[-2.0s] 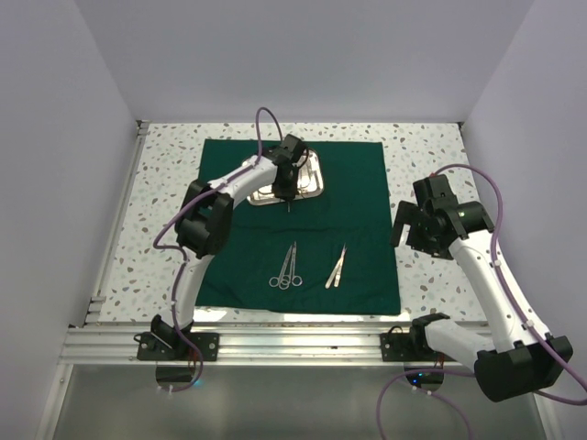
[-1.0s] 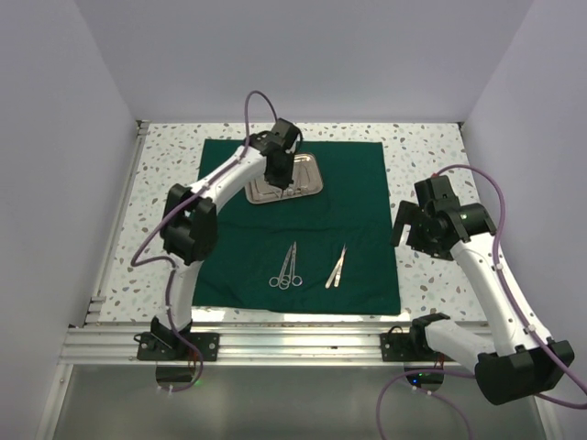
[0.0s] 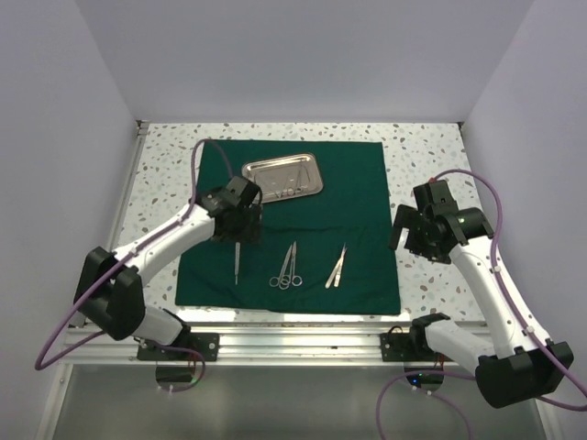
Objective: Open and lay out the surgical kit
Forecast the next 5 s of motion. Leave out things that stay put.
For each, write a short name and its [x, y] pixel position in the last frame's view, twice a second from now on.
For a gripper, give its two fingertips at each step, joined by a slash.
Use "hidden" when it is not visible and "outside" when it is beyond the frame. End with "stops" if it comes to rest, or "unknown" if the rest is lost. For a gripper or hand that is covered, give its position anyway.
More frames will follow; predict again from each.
thin steel tweezers: [256, 185] hidden [256, 185] [256, 185] [257, 184] [282, 186] [324, 251] [325, 259] stops
robot's left gripper: [229, 239]/[253, 241] [253, 172]/[270, 173] [251, 174]/[265, 175] [247, 181]/[255, 181] [255, 180]/[255, 180] [288, 170]/[288, 170] [328, 242]/[329, 242] [331, 217]/[346, 220] [293, 172]/[305, 173] [299, 165]/[310, 167] [293, 161]/[300, 163]
robot's right gripper: [393, 247]/[428, 257] [394, 242]/[428, 253] [398, 241]/[434, 253] [397, 240]/[432, 251] [396, 240]/[431, 251] [395, 236]/[430, 247] [402, 238]/[438, 251] [407, 246]/[444, 258] [403, 246]/[440, 257] [402, 248]/[437, 260] [402, 251]/[437, 265]

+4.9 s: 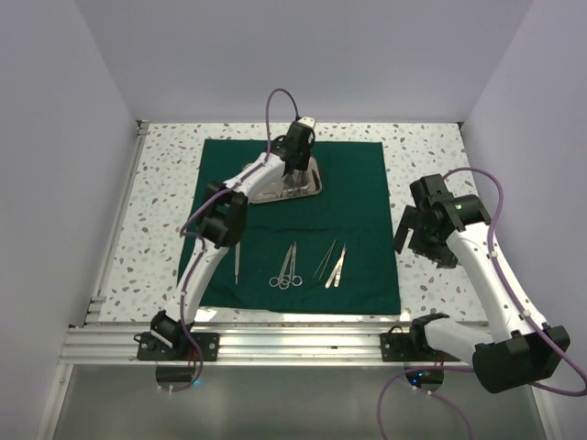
ring-handled steel forceps: [293, 181] [288, 181] [288, 181] [294, 187] [279, 198] [289, 259] [304, 268] stops
flat steel scalpel handle: [277, 192] [275, 188] [272, 185] [271, 182] [269, 183] hidden hidden [269, 183] stops
robot's left gripper: [294, 162]/[302, 164] [289, 163]/[291, 163] [295, 164]/[295, 164] [304, 169]/[304, 169] [291, 170]/[291, 170] [291, 233]/[291, 233] [287, 204]/[298, 205] [250, 187]/[264, 191] [249, 175]/[261, 178] [254, 182]/[263, 185] [253, 186]/[258, 187]
robot's right gripper: [402, 251]/[437, 265] [399, 251]/[434, 264] [399, 253]/[434, 266] [399, 251]/[434, 264] [394, 246]/[428, 258] [391, 248]/[425, 259] [394, 249]/[429, 261] stops

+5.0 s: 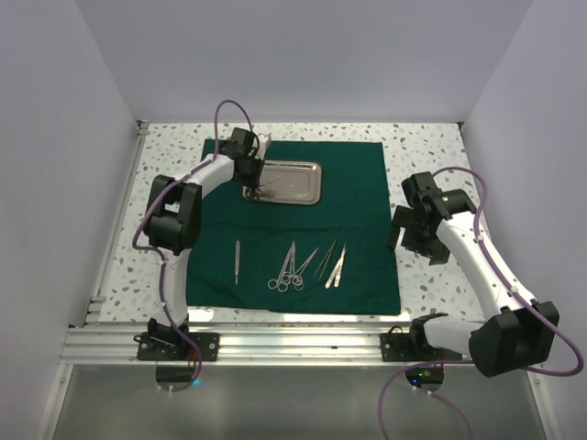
flat steel scalpel handle: [267, 183] [264, 179] [269, 184] [258, 188] [245, 240] [242, 265] stops
robot's left gripper: [254, 187]/[258, 188] [258, 189]/[258, 189] [263, 196]/[263, 196] [261, 199]/[261, 199] [241, 253]/[241, 253] [236, 239]/[252, 238] [266, 198]/[282, 199] [264, 191]/[277, 192] [264, 197]/[274, 197] [264, 194]/[269, 194] [264, 194]/[264, 194]

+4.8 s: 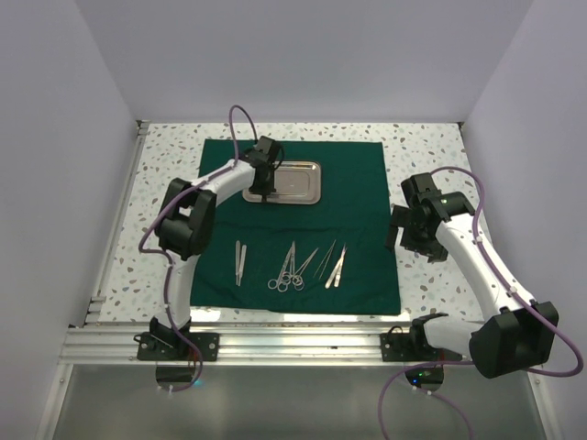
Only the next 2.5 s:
flat steel scalpel handle: [277, 194] [272, 194] hidden hidden [234, 260] [234, 260]
robot's left gripper: [264, 194]/[264, 194] [257, 190]/[257, 190] [240, 199]/[240, 199] [229, 265]/[230, 265] [218, 236]/[250, 233] [205, 179]/[241, 177]
robot's right gripper: [393, 250]/[428, 259] [391, 248]/[425, 257] [388, 243]/[422, 252] [389, 248]/[422, 258] [382, 234]/[415, 245] [390, 193]/[421, 204]

